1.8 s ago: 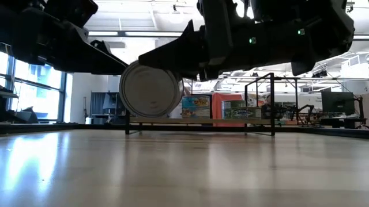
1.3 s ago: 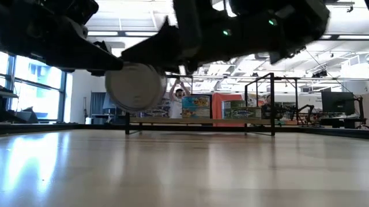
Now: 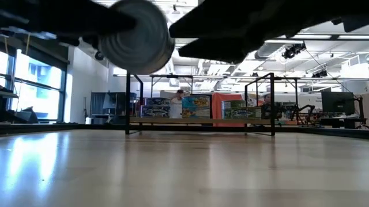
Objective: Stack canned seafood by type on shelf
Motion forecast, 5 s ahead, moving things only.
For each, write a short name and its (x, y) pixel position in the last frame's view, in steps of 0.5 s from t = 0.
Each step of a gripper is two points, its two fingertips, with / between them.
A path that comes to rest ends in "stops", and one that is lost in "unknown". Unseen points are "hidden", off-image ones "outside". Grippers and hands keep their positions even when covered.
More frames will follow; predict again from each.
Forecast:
dark blue tuna can: (137, 36) (154, 5) (158, 39) (157, 72) (154, 73) (150, 66) (156, 71) (159, 84) (158, 90) (157, 94) (156, 94)
robot's left gripper: (142, 32)/(135, 26) outside (143, 33)/(138, 31) (160, 44)/(158, 47) (163, 55)/(162, 56) (147, 49)/(147, 54) (167, 56)/(166, 64) (166, 79)/(165, 86) (163, 87)/(159, 96) (162, 88)/(155, 102) (162, 83)/(152, 98)
robot's right gripper: (172, 35)/(180, 54) (156, 2)/(166, 13) (172, 46)/(177, 48) (165, 71)/(170, 73) (164, 70)/(168, 71) (178, 66)/(187, 67) (210, 96)/(219, 90) stops

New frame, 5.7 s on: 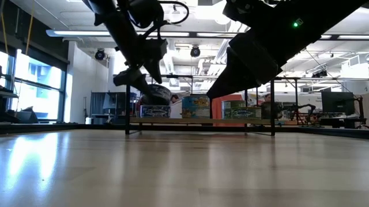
green albacore tuna can: hidden hidden hidden hidden (11, 134) (34, 135) (66, 131) (113, 119) (138, 108) (155, 106) (202, 70)
robot's left gripper: (159, 83)/(150, 96) (158, 85)/(150, 97) (135, 53)/(129, 58) outside (27, 109)/(19, 108) (108, 79)/(97, 80) (48, 124)/(14, 134) (97, 113)/(96, 113) (136, 83)/(136, 83) (144, 75)/(144, 75) (135, 94)/(134, 95)
robot's right gripper: (209, 94)/(219, 88) (209, 94)/(219, 88) (204, 93)/(216, 89) (189, 62)/(197, 68) outside outside/(248, 8) (233, 32)/(239, 48) (181, 55)/(178, 55) (166, 103)/(157, 81) (153, 102)/(155, 87) (211, 46)/(212, 42)

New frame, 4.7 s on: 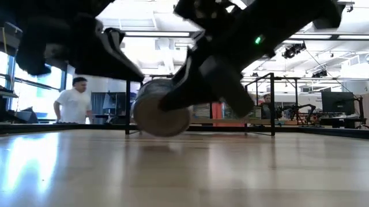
green albacore tuna can: (162, 108) (228, 45) (246, 89) (244, 98) (244, 102) stops
robot's left gripper: (143, 79)/(143, 79) (143, 83)/(142, 84) (149, 80)/(148, 80) (149, 80)/(148, 80) (150, 81)/(150, 81) (150, 81)/(150, 81) (150, 80)/(150, 81) (146, 71)/(145, 71) (106, 37)/(106, 36) (101, 50)/(101, 50) (101, 52)/(101, 51)
robot's right gripper: (161, 102)/(163, 94) (225, 40)/(226, 36) (243, 87)/(242, 82) (242, 101)/(241, 94) (245, 104)/(243, 96) (237, 103)/(238, 100) (239, 100)/(240, 98) (231, 88)/(232, 85) (190, 84)/(192, 84) (199, 99)/(199, 99) (200, 95)/(200, 95)

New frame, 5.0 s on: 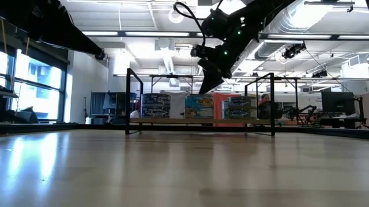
robot's left gripper: (101, 52)/(101, 51) (100, 51)/(100, 51) (102, 52)/(102, 52) (100, 55)/(99, 54) (110, 62)/(110, 62) (119, 64)/(120, 63) (101, 53)/(101, 53) (88, 49)/(88, 49) (90, 55)/(90, 55) (85, 46)/(85, 46) (89, 54)/(89, 54)
robot's right gripper: (200, 95)/(200, 95) (181, 81)/(181, 81) (199, 101)/(199, 101) (202, 70)/(202, 70) (298, 51)/(298, 51) (324, 41)/(324, 41) (319, 53)/(319, 53) (310, 50)/(310, 50) (285, 68)/(285, 68) (299, 55)/(299, 55) (287, 67)/(287, 67)

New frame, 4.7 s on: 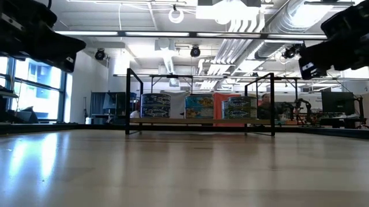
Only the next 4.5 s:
robot's left gripper: (84, 47)/(84, 47) (89, 55)/(89, 55) stops
robot's right gripper: (301, 54)/(301, 54) (288, 66)/(288, 66) stops

